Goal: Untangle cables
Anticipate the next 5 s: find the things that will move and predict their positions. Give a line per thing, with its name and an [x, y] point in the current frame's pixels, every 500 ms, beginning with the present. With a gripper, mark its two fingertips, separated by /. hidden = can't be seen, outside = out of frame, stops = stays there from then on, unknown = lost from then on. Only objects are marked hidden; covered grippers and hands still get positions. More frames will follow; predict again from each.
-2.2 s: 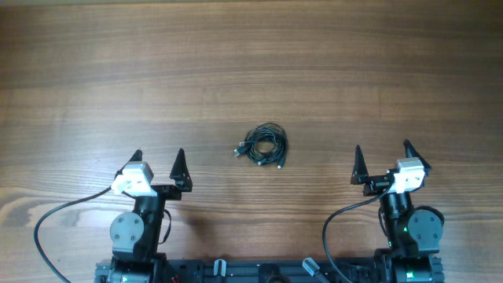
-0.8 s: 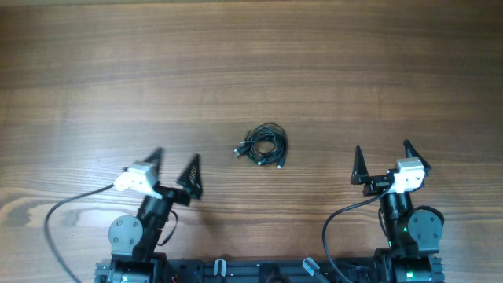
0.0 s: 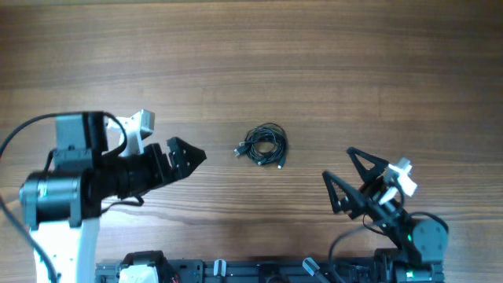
thin black cable: [264, 144] [264, 144] [264, 144] [264, 144] [270, 140] [251, 123] [283, 104] [309, 129] [303, 135] [303, 135] [292, 108]
black USB cable: [263, 146] [263, 146] [263, 146] [263, 146] [271, 146] [253, 152] [252, 153] [253, 153] [253, 153] [253, 153] [263, 142]
dark gray USB cable: [264, 146] [264, 146] [264, 146] [264, 146] [272, 148] [254, 153] [253, 154] [253, 154] [253, 154] [253, 154] [267, 144]
robot's left gripper: [172, 169]/[203, 156] [165, 172]/[198, 155] [164, 171]/[197, 151] [163, 167]/[196, 148] [170, 165]/[201, 145] [205, 160]/[234, 148] [195, 158]/[227, 144] [192, 160]/[225, 146] stops
robot's right gripper: [325, 171]/[349, 150] [341, 143]/[376, 140] [283, 141]/[309, 147] [279, 146]/[282, 146] [259, 120]/[259, 120] [241, 81]/[241, 81] [368, 24]/[368, 24] [434, 71]/[438, 73] [298, 89]/[337, 93] [275, 137]/[286, 137] [265, 78]/[265, 78]

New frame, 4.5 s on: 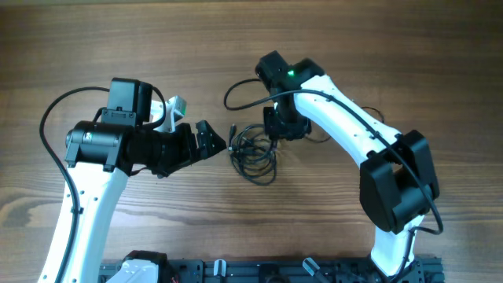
thin black cable: [303, 135] [292, 108] [283, 86] [293, 80] [315, 62] [283, 74] [262, 90] [241, 106] [211, 118] [189, 117] [189, 126]
black USB cable: [253, 153] [263, 142] [275, 135] [292, 149] [290, 156] [288, 167] stops
dark gray USB cable: [253, 154] [267, 144] [282, 135] [294, 134] [291, 143] stops
robot's left gripper: [191, 160]/[224, 146] [190, 158]/[223, 144] [190, 158]/[223, 144] [190, 157]/[223, 143] [190, 155]/[223, 141] [190, 154]/[223, 141] [190, 154]/[223, 141] [173, 132]/[191, 101] [187, 123]/[172, 73] [180, 101]/[162, 52] [171, 82]/[162, 61]
robot's right gripper: [275, 137]/[286, 137] [265, 78]/[265, 78] [284, 21]/[284, 21] [282, 13]/[283, 13] outside [313, 13]/[313, 13] outside [241, 11]/[242, 11] [183, 78]/[184, 77] [180, 92]/[180, 92] [168, 109]/[168, 108]

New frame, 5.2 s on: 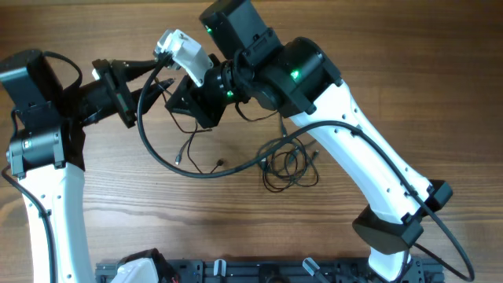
thin black cable: [187, 130] [168, 102] [149, 74] [101, 81] [107, 84] [90, 69] [61, 47] [54, 49] stops
robot's left gripper: [172, 79]/[165, 63] [153, 57]/[153, 57] outside [2, 72]/[27, 41] [79, 123]/[99, 93] [62, 100]/[64, 95] [56, 92]/[75, 64] [90, 84]/[116, 63] [76, 88]/[103, 71] [81, 60]/[106, 42] [29, 112]/[52, 86]
robot's right gripper: [169, 106]/[170, 105] [180, 95]/[202, 82] [208, 94]/[233, 84] [218, 106]/[244, 96] [220, 113]/[250, 101] [222, 115]/[251, 102] [228, 122]/[258, 110] [228, 122]/[258, 110] [228, 122]/[258, 110] [228, 122]/[258, 110] [222, 122]/[261, 108]

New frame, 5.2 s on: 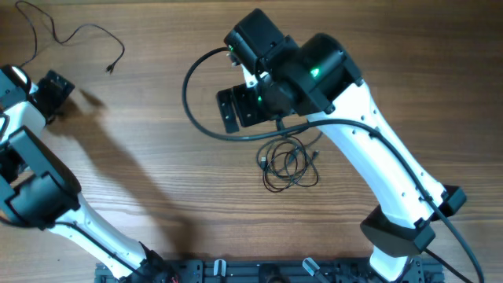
black USB cable: [288, 165] [288, 165] [288, 165] [285, 156] [275, 135] [264, 146] [243, 149] [236, 147] [228, 143] [201, 124] [166, 101]
robot's left gripper: [46, 108]/[68, 82] [196, 104]/[229, 89] [189, 133]/[224, 115] [189, 133]/[224, 115] [212, 139]/[247, 122] [214, 114]/[224, 77] [221, 114]/[223, 71] [231, 109]/[232, 84] [230, 98]/[230, 98] [211, 33]/[211, 33] [136, 2]/[136, 2]
robot's right gripper: [226, 117]/[271, 103] [356, 110]/[408, 111] [301, 162]/[318, 165] [289, 154]/[289, 154] [298, 105]/[298, 105] [267, 112]/[267, 112] [222, 115]/[222, 115] [222, 120]/[222, 120] [212, 128]/[237, 120] [215, 132]/[246, 124] [217, 133]/[249, 125]

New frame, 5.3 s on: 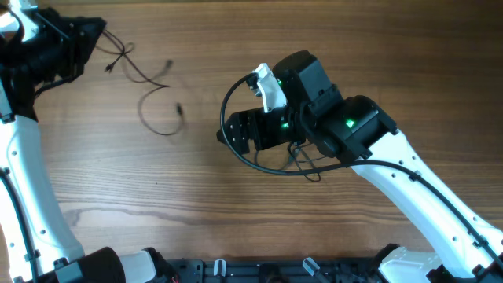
black USB cable: [143, 85] [88, 107] [57, 124] [55, 128] [59, 128] [61, 128] [62, 129] [59, 132] [48, 138] [51, 142] [53, 143]
robot's left gripper: [108, 23]/[108, 23] [37, 64]/[37, 64] outside [2, 130]/[11, 102] [50, 134]/[50, 134] outside/[2, 68] [52, 151]/[63, 132] [38, 129]/[49, 113] [26, 105]/[26, 105] [50, 110]/[50, 110] [47, 129]/[66, 104]

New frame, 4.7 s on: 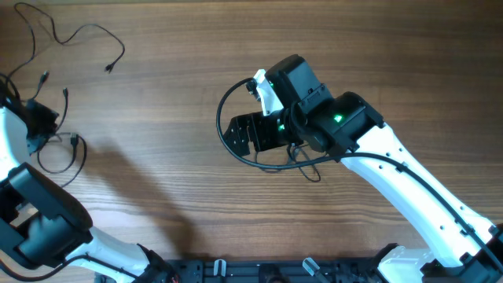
black USB cable: [53, 143] [53, 143] [51, 142] [50, 140] [50, 138] [52, 130] [53, 126] stops
dark gray USB cable: [291, 142] [291, 142] [291, 142] [291, 142] [291, 142] [291, 142] [291, 142] [290, 143] [289, 145] [277, 150] [266, 154]
robot's left gripper: [48, 134]/[52, 130] [64, 120]/[82, 102] [47, 110]/[65, 79] [48, 209]/[54, 174] [49, 195]/[53, 169] [58, 172]/[64, 142] [100, 125]/[114, 90] [187, 146]/[219, 129] [187, 149]/[219, 132] [231, 146]/[251, 137] [240, 127]/[245, 107]
robot's right gripper: [225, 140]/[260, 132] [226, 142]/[261, 133] [227, 143]/[262, 135] [227, 144]/[263, 136] [226, 142]/[261, 133] [227, 143]/[262, 135] [256, 123]/[293, 122] [293, 167]/[329, 170] [286, 172]/[286, 172] [260, 118]/[260, 118] [278, 104]/[278, 105]

